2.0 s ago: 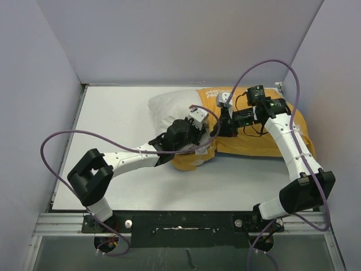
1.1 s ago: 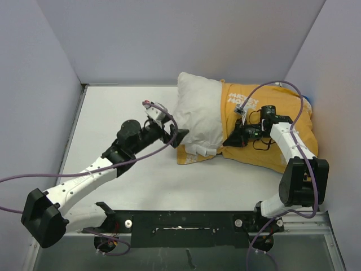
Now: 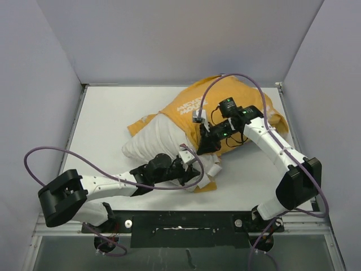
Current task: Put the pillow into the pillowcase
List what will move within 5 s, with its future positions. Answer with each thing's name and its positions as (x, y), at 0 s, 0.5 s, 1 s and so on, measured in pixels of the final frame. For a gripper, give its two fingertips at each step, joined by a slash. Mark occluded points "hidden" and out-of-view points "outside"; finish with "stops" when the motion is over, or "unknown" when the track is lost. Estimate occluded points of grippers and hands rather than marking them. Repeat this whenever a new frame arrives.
white pillow: (195, 131) (195, 130) (202, 134) (205, 138) (206, 139) (205, 140) (205, 140) (205, 140) (201, 134) (192, 126) (188, 130)
orange Mickey Mouse pillowcase: (220, 113) (216, 112) (218, 110) (220, 111) (211, 112) (198, 112) (190, 113) (189, 113) (183, 112) (170, 110) (166, 111)
robot's left gripper: (199, 171)/(200, 172) (202, 169)/(204, 172) (159, 140)/(174, 151) (158, 139)/(166, 140) (182, 164)/(184, 165) (178, 171)/(188, 180) (148, 172)/(166, 177) (160, 172)/(172, 174) (181, 181)/(182, 181) (183, 191)/(183, 191) (169, 184)/(176, 189)
robot's right gripper: (197, 153)/(197, 153) (212, 167)/(211, 166) (223, 156)/(223, 154) (226, 156)/(226, 155) (208, 142)/(208, 141) (231, 127)/(232, 125) (231, 130)/(235, 105) (205, 189)/(188, 172) (189, 147)/(189, 146) (192, 155)/(191, 151) (207, 169)/(197, 146)

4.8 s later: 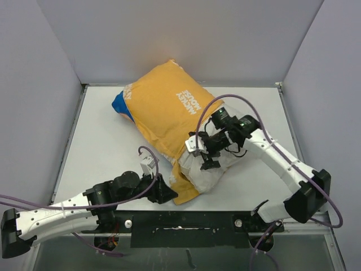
orange Mickey Mouse pillowcase: (166, 111) (165, 112) (165, 112) (165, 112) (165, 112) (161, 111) stops
robot's left gripper: (171, 191)/(178, 194) (183, 144)/(194, 154) (201, 108)/(211, 118) (204, 107)/(210, 114) (206, 111)/(207, 113) (220, 114)/(221, 115) (219, 142)/(220, 142) (202, 147)/(203, 148) (192, 128)/(201, 138) (202, 116)/(210, 128) (199, 108)/(205, 118)
robot's right gripper: (200, 169)/(191, 149) (228, 140)/(236, 121) (227, 129)/(229, 127) (225, 129)/(226, 128) (225, 129)/(226, 128) (216, 126)/(217, 125) (212, 130)/(214, 127) (226, 120)/(232, 107) (211, 126)/(212, 125) stops

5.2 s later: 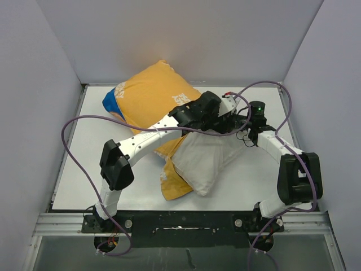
white pillow: (184, 130) (184, 130) (185, 129) (195, 125) (204, 121) (192, 137) (172, 154) (172, 152) (175, 149) (181, 142) (185, 138)
orange Mickey Mouse pillowcase: (159, 112) (159, 112) (159, 112) (167, 113) (174, 114) (163, 129) (142, 143) (139, 145) (142, 143) (148, 138) (152, 136)
robot's left gripper: (199, 107)/(206, 120) (204, 111)/(205, 114) (208, 111)/(208, 112) (205, 109)/(206, 110) (215, 94)/(216, 94) (205, 145)/(205, 145) (196, 164)/(196, 165) (195, 167)/(196, 168) (195, 159)/(196, 160) (200, 85)/(201, 86) (209, 159)/(210, 160)
robot's right gripper: (209, 127)/(210, 125) (209, 126)/(211, 125) (214, 128)/(217, 123) (228, 127)/(237, 118) (218, 99)/(219, 99) (201, 143)/(201, 141) (192, 163)/(190, 155) (226, 142)/(226, 120) (197, 153)/(197, 151) (206, 90)/(207, 88) (209, 140)/(209, 138)

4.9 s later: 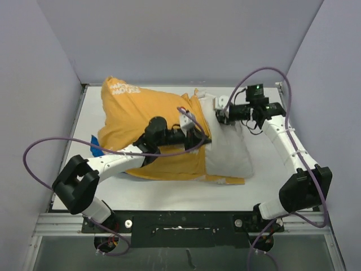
white pillow: (186, 135) (179, 147) (178, 149) (177, 151) (177, 154) (177, 154) (177, 154) (177, 153) (178, 152) (181, 154) (182, 153)
orange Mickey Mouse pillowcase: (153, 134) (145, 144) (145, 146) (146, 148) (145, 151) (145, 151) (145, 151) (145, 150) (148, 148) (146, 150) (153, 151)
robot's left gripper: (211, 139)/(211, 140) (208, 184)/(209, 185) (209, 184)/(210, 185) (201, 183)/(203, 187) (196, 149)/(206, 156) (192, 128)/(205, 134) (197, 128)/(207, 133) (209, 130)/(210, 130) (214, 122)/(215, 122) (209, 130)/(210, 130) (219, 122)/(220, 122)
robot's right gripper: (209, 119)/(209, 117) (212, 167)/(209, 159) (218, 146)/(218, 122) (208, 152)/(208, 151) (203, 155)/(203, 153) (204, 154)/(204, 153) (204, 154)/(204, 153) (205, 153)/(205, 152) (201, 137)/(201, 136) (234, 140)/(237, 115) (227, 154)/(227, 151)

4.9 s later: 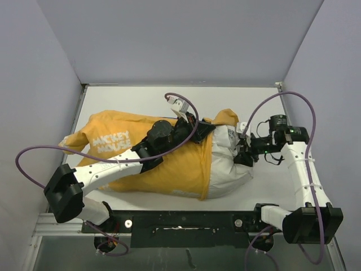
white pillow: (180, 156) (193, 133) (192, 125) (200, 123) (202, 121) (210, 121) (223, 120) (245, 114) (250, 113) stops
orange Mickey Mouse pillowcase: (149, 154) (177, 131) (168, 117) (173, 114) (176, 113) (191, 103) (218, 85) (236, 80) (241, 79) stops
robot's left gripper: (215, 125)/(216, 126) (236, 94)/(237, 95) (247, 103)/(248, 103) (238, 103)/(239, 103) (236, 103)/(236, 103) (235, 88)/(236, 88) (245, 95)/(246, 96) (265, 117)/(272, 121) (215, 128)/(227, 138) (217, 117)/(228, 125) (219, 125)/(229, 134)
robot's right gripper: (232, 160)/(233, 151) (217, 106)/(218, 105) (213, 122)/(214, 121) (226, 126)/(234, 113) (248, 150)/(256, 129) (213, 120)/(216, 117) (220, 115)/(223, 114) (262, 129)/(265, 131) (265, 128)/(268, 130) stops

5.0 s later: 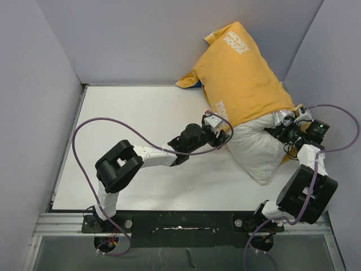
white pillow: (250, 113) (250, 113) (245, 113) (227, 116) (239, 113) (240, 113) (249, 112) (251, 110) (240, 114) (234, 121) (248, 123)
orange Mickey Mouse pillowcase: (241, 79) (241, 79) (233, 79) (221, 78) (230, 81) (230, 81) (237, 82) (237, 90) (228, 95) (225, 97) (234, 102)
robot's left gripper: (220, 126)/(229, 135) (227, 125)/(228, 125) (225, 134)/(226, 135) (233, 128)/(234, 129) (197, 137)/(203, 143) (205, 140)/(213, 147) (208, 135)/(215, 143) (202, 150)/(211, 155) (220, 155)/(230, 156) (219, 159)/(219, 159) (221, 161)/(222, 161)
robot's right gripper: (265, 128)/(267, 130) (265, 128)/(267, 130) (263, 120)/(266, 120) (233, 126)/(235, 125) (261, 126)/(279, 115) (250, 136)/(261, 112) (242, 150)/(252, 131) (267, 130)/(268, 129) (255, 124)/(256, 124) (246, 143)/(251, 120) (229, 157)/(228, 154)

